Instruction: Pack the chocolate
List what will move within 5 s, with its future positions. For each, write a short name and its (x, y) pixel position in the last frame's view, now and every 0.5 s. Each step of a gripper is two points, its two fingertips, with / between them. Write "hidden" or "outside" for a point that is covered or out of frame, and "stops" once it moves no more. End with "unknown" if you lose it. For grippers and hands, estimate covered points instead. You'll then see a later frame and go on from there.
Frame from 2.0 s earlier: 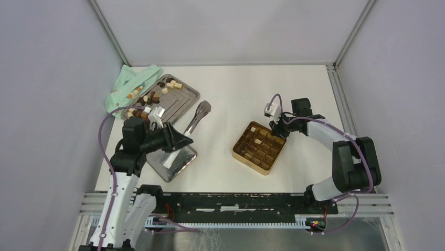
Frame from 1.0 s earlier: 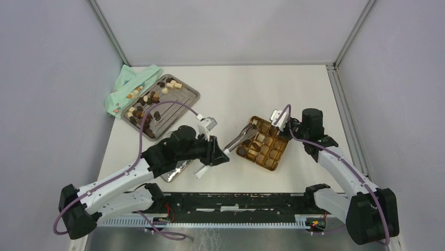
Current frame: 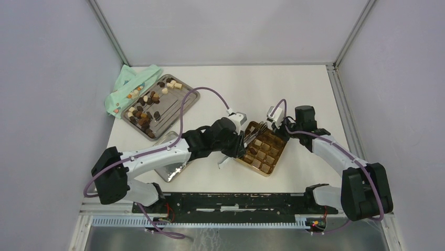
metal tongs with white handle: (243, 144) (242, 144) (241, 142) (224, 135) (215, 136) (210, 138) (189, 132) (165, 120) (158, 113) stops
gold compartment chocolate box: (261, 148) (261, 148) (261, 148) (263, 140) stops
robot's left gripper: (240, 149)/(245, 151) (239, 150)/(244, 152) (238, 147)/(244, 150) (223, 137)/(227, 139) (213, 140)/(217, 142) (207, 142)/(212, 144) (195, 139)/(200, 139) (163, 129)/(168, 127) (156, 128)/(162, 126) (153, 125)/(160, 124) (153, 128)/(160, 127)
robot's right gripper: (272, 131)/(272, 131) (272, 131)/(272, 131) (272, 131)/(272, 131) (277, 120)/(277, 120) (277, 122)/(277, 122) (279, 130)/(279, 129) (285, 123)/(294, 115) (279, 130)/(287, 117) (277, 133)/(285, 121) stops

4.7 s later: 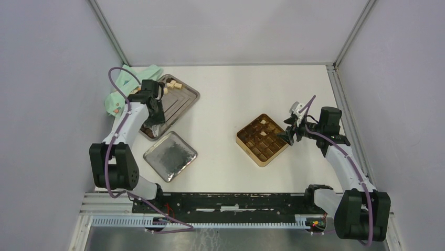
metal tongs with white handle: (157, 111) (158, 111) (162, 114) (182, 127) (202, 141) (223, 156) (237, 163) (239, 160) stops
robot's left gripper: (152, 126)/(160, 125) (155, 129)/(159, 128) (159, 127)/(164, 126) (183, 132)/(187, 131) (209, 154)/(212, 155) (226, 169)/(229, 172) (235, 168)/(238, 170) (236, 165)/(240, 167) stops
robot's right gripper: (277, 134)/(284, 121) (276, 134)/(284, 122) (276, 134)/(283, 122) (277, 135)/(283, 122) (286, 133)/(294, 121) stops

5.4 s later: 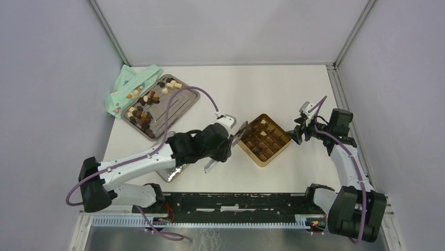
metal tongs with white handle: (227, 147) (183, 129) (156, 117) (153, 113) (151, 111) (152, 112) (153, 113) (166, 121) (198, 134) (217, 142) (232, 154)
robot's left gripper: (225, 150)/(230, 153) (166, 128)/(172, 127) (155, 131)/(160, 129) (148, 125)/(154, 123) (149, 127)/(154, 125) (151, 128)/(156, 126) (153, 125)/(158, 124) (166, 127)/(170, 125) (201, 138)/(203, 138) (218, 149)/(220, 150) (232, 160)/(235, 162)

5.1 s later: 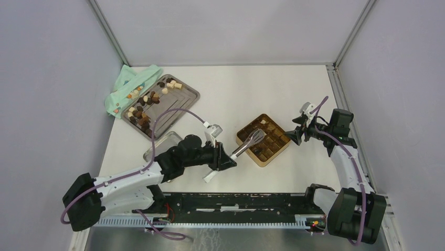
metal tongs with white handle: (234, 155) (238, 153) (238, 153) (236, 153) (237, 157) (239, 156) (242, 156) (244, 156) (244, 154) (210, 130) (181, 127)
robot's left gripper: (233, 161)/(236, 163) (237, 158)/(240, 160) (235, 159)/(239, 161) (235, 158)/(238, 160) (234, 162)/(237, 165) (237, 159)/(240, 162) (240, 158)/(244, 161) (241, 160)/(245, 163) (241, 158)/(245, 161) (208, 133)/(212, 135) (167, 131)/(171, 130)
robot's right gripper: (284, 132)/(292, 120) (278, 135)/(286, 125) (277, 131)/(281, 126) (280, 122)/(280, 122) (283, 119)/(283, 119) (280, 128)/(280, 128) (278, 128)/(282, 125) (279, 129)/(284, 125) stops

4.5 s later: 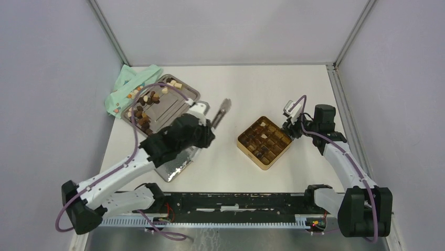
metal tongs with white handle: (210, 130) (181, 127) (152, 125) (149, 133) (149, 134) (149, 135) (150, 135) (152, 135) stops
robot's left gripper: (209, 134)/(214, 135) (167, 131)/(171, 130) (149, 135)/(153, 132) (152, 145)/(156, 142) (151, 148)/(155, 145) (151, 151)/(155, 147) (153, 150)/(157, 146) (155, 151)/(160, 147) (157, 151)/(162, 147) stops

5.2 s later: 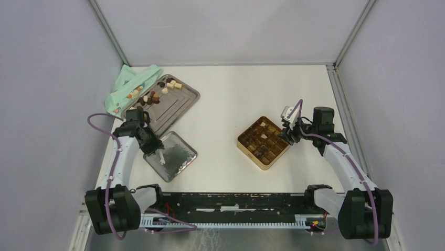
metal tongs with white handle: (154, 137) (156, 136) (167, 135) (196, 137) (239, 152) (257, 154) (257, 153) (259, 153) (240, 139) (210, 126) (170, 112)
brown chocolate piece: hidden hidden hidden (211, 116) (261, 132) hidden hidden hidden (275, 137) stops
robot's left gripper: (159, 151)/(163, 148) (157, 146)/(161, 143) (168, 140)/(172, 137) (198, 141)/(201, 139) (238, 158)/(242, 158) (255, 158)/(260, 160) (255, 157)/(259, 159) (254, 156)/(261, 159) (251, 150)/(256, 151) (182, 120)/(188, 119) (157, 123)/(162, 120)
robot's right gripper: (278, 135)/(282, 125) (278, 135)/(282, 125) (278, 135)/(283, 125) (287, 133)/(293, 124) (292, 130)/(299, 122) (293, 130)/(300, 122) (293, 131)/(300, 122) (293, 131)/(300, 122) (292, 131)/(299, 122) (291, 131)/(297, 123) (283, 134)/(288, 124)

